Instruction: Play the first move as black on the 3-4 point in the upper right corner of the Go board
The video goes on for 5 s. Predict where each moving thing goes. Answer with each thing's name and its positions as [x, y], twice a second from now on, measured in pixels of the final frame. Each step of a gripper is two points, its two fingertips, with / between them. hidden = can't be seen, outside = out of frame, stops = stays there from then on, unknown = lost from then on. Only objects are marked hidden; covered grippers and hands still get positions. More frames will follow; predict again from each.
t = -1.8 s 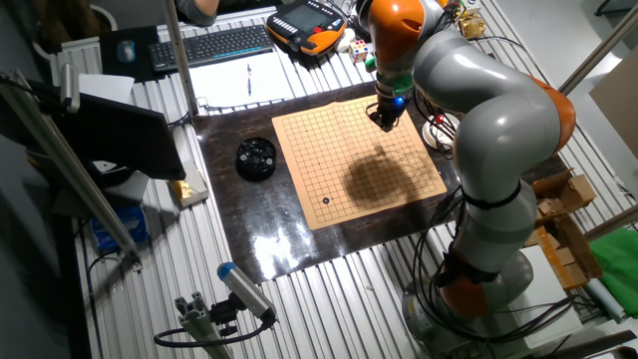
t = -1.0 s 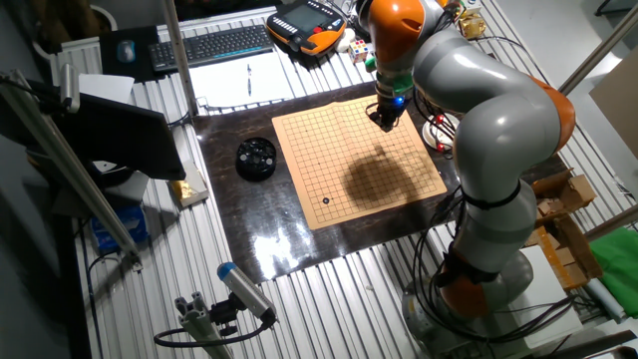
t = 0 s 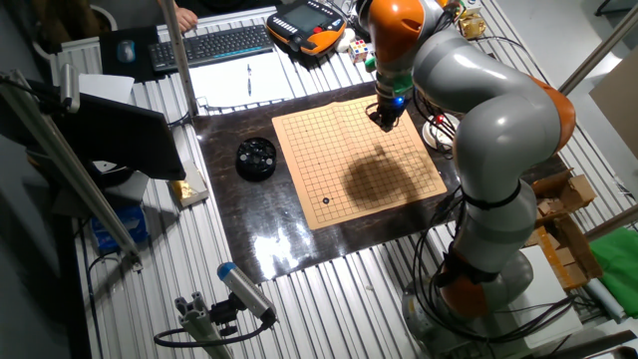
gripper: [385, 129]/[385, 129] [385, 129]/[385, 129] [385, 129]/[385, 129] [379, 127]/[379, 127] [360, 115]/[360, 115] [345, 118]/[345, 118] [330, 124]/[330, 124] [314, 128]/[314, 128] [313, 128]/[313, 128] [298, 130]/[298, 130] [283, 137]/[283, 137]

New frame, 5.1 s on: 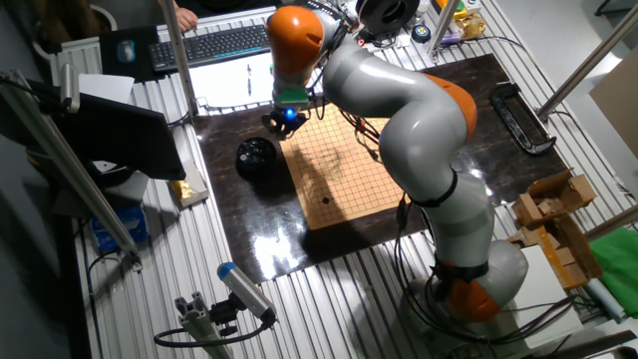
gripper: [281, 138]/[281, 138] [277, 141]/[277, 141] [277, 141]/[277, 141] [261, 146]/[266, 145] [255, 147]/[264, 146] [254, 153]/[264, 153] [252, 157]/[263, 157] [251, 161]/[262, 160] stops

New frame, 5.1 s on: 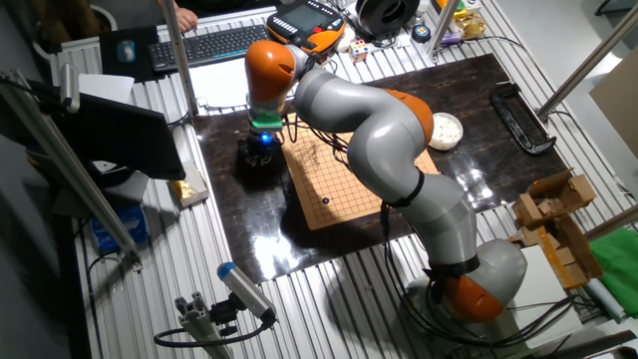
black Go stone: [258, 163] [258, 162] [258, 162] [258, 160] [269, 150] [284, 145] [301, 146] [307, 146] [310, 145] stops
gripper: [254, 163]/[259, 162] [255, 160]/[259, 160] [255, 160]/[258, 160] [257, 158]/[258, 157] [269, 147]/[270, 147] [286, 143]/[286, 143] [302, 144]/[303, 144] [314, 143]/[315, 143] stops

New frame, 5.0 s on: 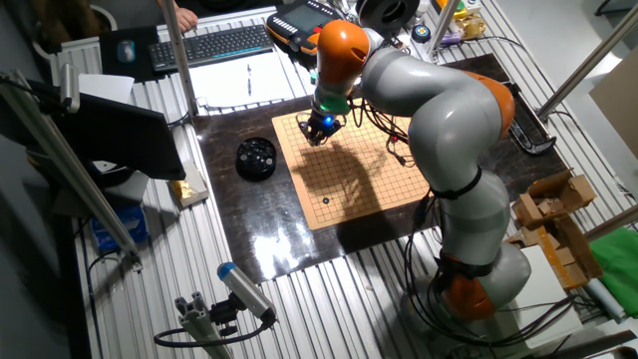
black Go stone: [315, 145] [322, 139] [340, 134] [356, 134] [373, 132] [390, 129] [398, 127] [399, 128] [407, 132] [409, 136] [409, 143]
gripper: [313, 143]/[314, 143] [320, 139]/[321, 139] [335, 133]/[336, 133] [353, 133]/[353, 133] [369, 133]/[370, 132] [385, 129]/[386, 129] [394, 126]/[395, 126] [394, 126]/[395, 126] [401, 131]/[402, 131] [406, 142]/[407, 142] [406, 148]/[407, 147]

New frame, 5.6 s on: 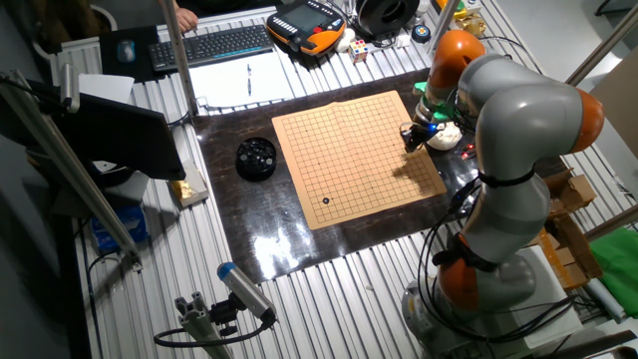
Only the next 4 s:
black Go stone: [409, 151] [408, 152] [408, 151] [408, 151] [408, 152] [408, 153] [408, 158] [411, 165] [411, 166]
gripper: [405, 150]/[406, 150] [404, 150]/[404, 150] [404, 150]/[404, 150] [403, 150]/[404, 150] [404, 150]/[404, 150] [404, 151]/[405, 151] [405, 158]/[406, 158] [407, 164]/[407, 164] [408, 164]/[408, 164]

